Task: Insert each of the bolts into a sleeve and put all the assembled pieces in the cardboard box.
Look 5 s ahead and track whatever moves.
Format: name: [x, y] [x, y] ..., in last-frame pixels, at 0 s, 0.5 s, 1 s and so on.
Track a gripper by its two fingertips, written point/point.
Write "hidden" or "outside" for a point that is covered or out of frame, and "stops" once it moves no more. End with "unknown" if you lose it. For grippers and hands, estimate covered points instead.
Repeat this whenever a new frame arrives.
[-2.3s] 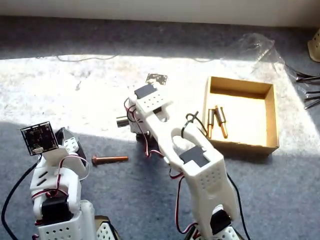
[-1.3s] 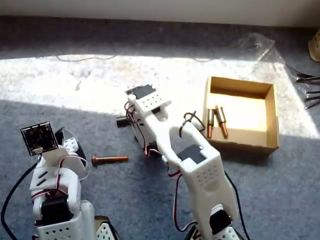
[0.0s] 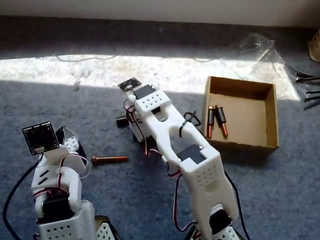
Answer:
left gripper: [62, 127]/[66, 127] [62, 127]/[66, 127] [62, 127]/[66, 127] [62, 127]/[66, 127] [62, 127]/[66, 127] [62, 127]/[66, 127] [63, 127]/[66, 127] [63, 127]/[66, 127] [66, 126]/[69, 126] [74, 124]/[78, 124] [76, 122]/[79, 121]
right gripper: [150, 142]/[161, 134] [149, 142]/[160, 134] [149, 142]/[159, 134] [149, 141]/[158, 134] [149, 140]/[157, 135] [149, 140]/[157, 135] [151, 132]/[159, 128] [155, 127]/[164, 122] [162, 128]/[172, 124] [169, 139]/[179, 134] [177, 137]/[187, 133]

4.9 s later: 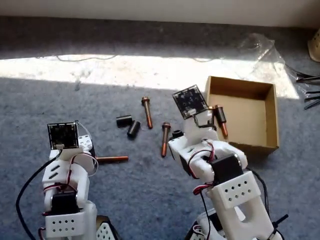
black sleeve: [178, 136] [198, 133] [203, 130] [206, 132] [208, 133] stops
left gripper: [74, 122]/[78, 121] [82, 121]/[86, 121] [102, 118]/[106, 119] [119, 113]/[124, 114] [136, 109]/[141, 110] [142, 107]/[150, 109] [139, 108]/[151, 108] [139, 107]/[151, 107] [140, 110]/[152, 109] [140, 108]/[152, 108] [140, 107]/[150, 106]
right gripper: [173, 137]/[183, 134] [193, 134]/[203, 133] [197, 131]/[209, 130] [199, 132]/[211, 131] [202, 132]/[213, 133] stops

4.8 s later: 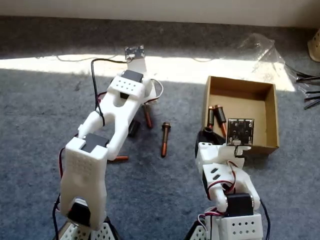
black sleeve: [208, 133] [208, 133] [208, 133] [208, 133] [205, 134] [187, 138] [179, 135] [164, 128] [146, 132] [148, 129] [149, 128]
copper-coloured bolt: [147, 112] [147, 112] [147, 112] [146, 113] [146, 116] [144, 114] [135, 111] [124, 118] [113, 99] [120, 84] [131, 88]
left gripper: [139, 107]/[150, 106] [141, 107]/[150, 106] [142, 107]/[150, 107] [142, 107]/[149, 107] [143, 109]/[150, 109] [142, 108]/[149, 109] [133, 102]/[141, 104] [122, 107]/[131, 109] [110, 94]/[119, 96] [115, 82]/[125, 84] [125, 86]/[136, 88]
right gripper: [202, 133]/[214, 134] [202, 133]/[214, 134] [202, 133]/[214, 134] [202, 133]/[214, 134] [199, 133]/[210, 134] [181, 139]/[192, 137] [174, 136]/[185, 133] [159, 129]/[170, 125] [141, 134]/[151, 128] [142, 131]/[153, 126] [143, 130]/[154, 125]

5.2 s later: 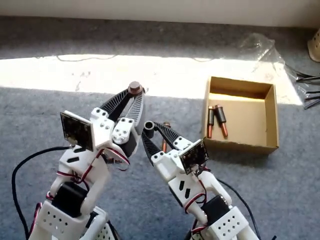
copper-coloured bolt: [135, 91] [141, 96] [154, 105] [150, 103] [150, 103] [151, 106] [147, 114] [150, 118] [149, 119] [149, 126] [150, 130]
left gripper: [130, 89]/[141, 92] [135, 94]/[146, 97] [149, 103]/[159, 106] [145, 100]/[156, 104] [145, 100]/[156, 104] [146, 104]/[157, 107] [142, 112]/[153, 116] [145, 116]/[155, 119] [144, 113]/[158, 118] [143, 113]/[162, 121] [95, 90]/[102, 90]

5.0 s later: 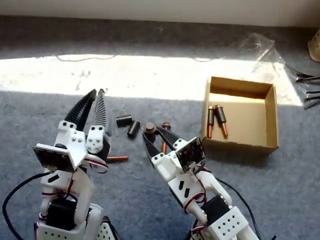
black sleeve: [150, 134] [178, 129] [205, 123] [223, 118] [235, 113] hidden hidden hidden hidden hidden [229, 118]
copper-coloured bolt: [150, 130] [178, 126] [205, 121] [223, 116] [235, 112] hidden hidden [230, 122] [229, 122] hidden [229, 122]
left gripper: [95, 90]/[102, 90] [91, 102]/[96, 102] [87, 115]/[91, 115] [86, 122]/[89, 122] [87, 125]/[91, 125] [88, 126]/[91, 126] [88, 126]/[91, 126] [89, 127]/[91, 127] [89, 127]/[91, 127] [79, 127]/[82, 127] [77, 127]/[80, 127]
right gripper: [144, 134]/[157, 129] [171, 129]/[184, 126] [198, 124]/[211, 123] [216, 119]/[229, 119] [228, 113]/[241, 114] [227, 115]/[239, 116] [226, 118]/[237, 118] [224, 119]/[236, 119] [222, 117]/[236, 116] [197, 112]/[208, 109] [159, 120]/[169, 119]

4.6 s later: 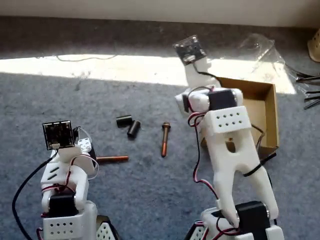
black sleeve: [134, 129] [134, 129] [134, 129] [134, 129] [134, 129] [134, 129] [134, 129] [134, 129] [134, 129] [135, 129] [142, 133]
left gripper: [77, 127]/[80, 127] [77, 127]/[80, 127] [71, 129]/[74, 129] stops
right gripper: [190, 111]/[201, 107] [152, 122]/[161, 122] [133, 127]/[143, 129] [129, 127]/[141, 132] [128, 126]/[141, 132] [127, 125]/[141, 132] [127, 125]/[140, 132] [128, 126]/[139, 132] [129, 127]/[138, 131] [131, 127]/[140, 131] [138, 134]/[146, 136]

